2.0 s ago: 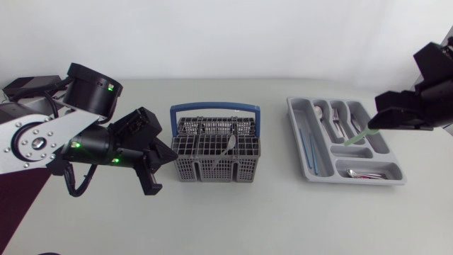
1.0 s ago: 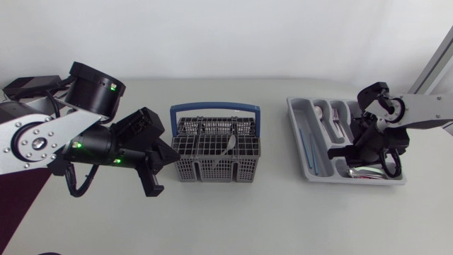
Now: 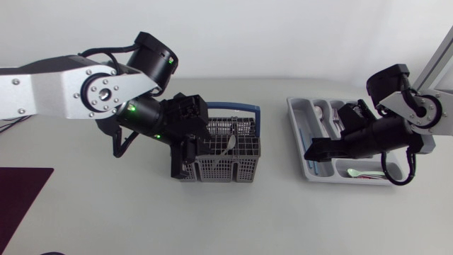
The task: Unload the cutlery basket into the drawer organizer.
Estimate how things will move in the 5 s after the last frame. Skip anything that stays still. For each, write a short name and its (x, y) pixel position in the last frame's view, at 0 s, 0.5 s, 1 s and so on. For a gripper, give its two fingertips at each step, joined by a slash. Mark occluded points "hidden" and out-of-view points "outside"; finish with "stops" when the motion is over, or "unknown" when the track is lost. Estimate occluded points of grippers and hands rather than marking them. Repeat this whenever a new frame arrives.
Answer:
white plastic spoon: (225, 151) (225, 151) (225, 151) (225, 151) (225, 151) (225, 151) (225, 151) (226, 149) (227, 147) (229, 140) (232, 132)
robot's left gripper: (210, 144)/(211, 163) (226, 135)/(224, 158) (235, 140)/(226, 163) (236, 134)/(223, 153) (237, 139)/(222, 156) (238, 136)/(223, 153) (239, 134)/(224, 151) (240, 131)/(224, 148) (240, 129)/(226, 146) (244, 121)/(230, 140) (239, 110)/(228, 132)
robot's right gripper: (303, 159)/(329, 158) (280, 170)/(305, 161) (270, 172)/(294, 160) (265, 174)/(288, 160) (264, 175)/(287, 161) (264, 176)/(286, 162) (264, 180)/(286, 165) (262, 181)/(284, 166) (261, 182)/(283, 166) (262, 184)/(284, 169) (262, 186)/(284, 170)

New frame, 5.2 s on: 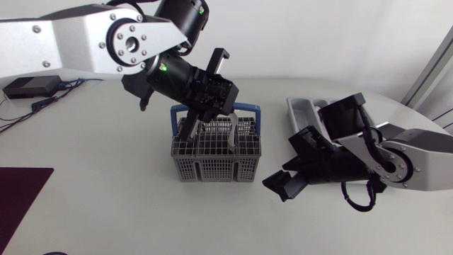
white plastic spoon: (233, 129) (237, 135) (242, 142) (245, 147) (247, 149) (249, 152) (257, 160) (276, 177) (333, 180) (357, 171) (364, 166)
robot's left gripper: (236, 107)/(226, 131) (227, 104)/(226, 110) (230, 119)/(230, 125) (236, 134)/(237, 140) (237, 136)/(238, 141) (238, 136)/(239, 142) (239, 136)/(240, 144) (232, 112)/(239, 129) (213, 105)/(221, 121) (194, 103)/(211, 135) (181, 107)/(199, 138)
robot's right gripper: (262, 186)/(284, 169) (259, 176)/(281, 156) (261, 171)/(282, 147) (250, 169)/(267, 146) (245, 160)/(255, 147) (243, 160)/(248, 154) (246, 157)/(246, 157) (271, 178)/(271, 178) (332, 185)/(332, 185) (354, 173)/(354, 173) (363, 164)/(363, 164)

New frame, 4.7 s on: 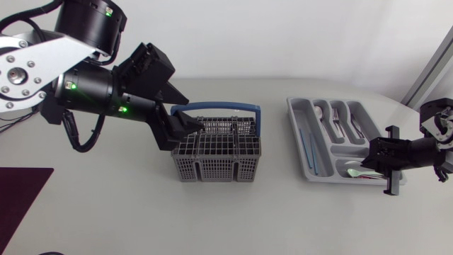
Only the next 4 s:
robot's left gripper: (188, 107)/(205, 138) (177, 110)/(195, 141) (167, 108)/(186, 140) (144, 112)/(166, 143) (122, 126)/(149, 151) (99, 125)/(130, 146) (77, 133)/(114, 150) (65, 151)/(104, 159) unknown
robot's right gripper: (360, 167)/(360, 167) (361, 169)/(362, 165) (358, 161)/(366, 135) (321, 148)/(339, 119) (307, 153)/(332, 129) (314, 159)/(345, 139) (326, 156)/(362, 138) (345, 157)/(386, 150) unknown

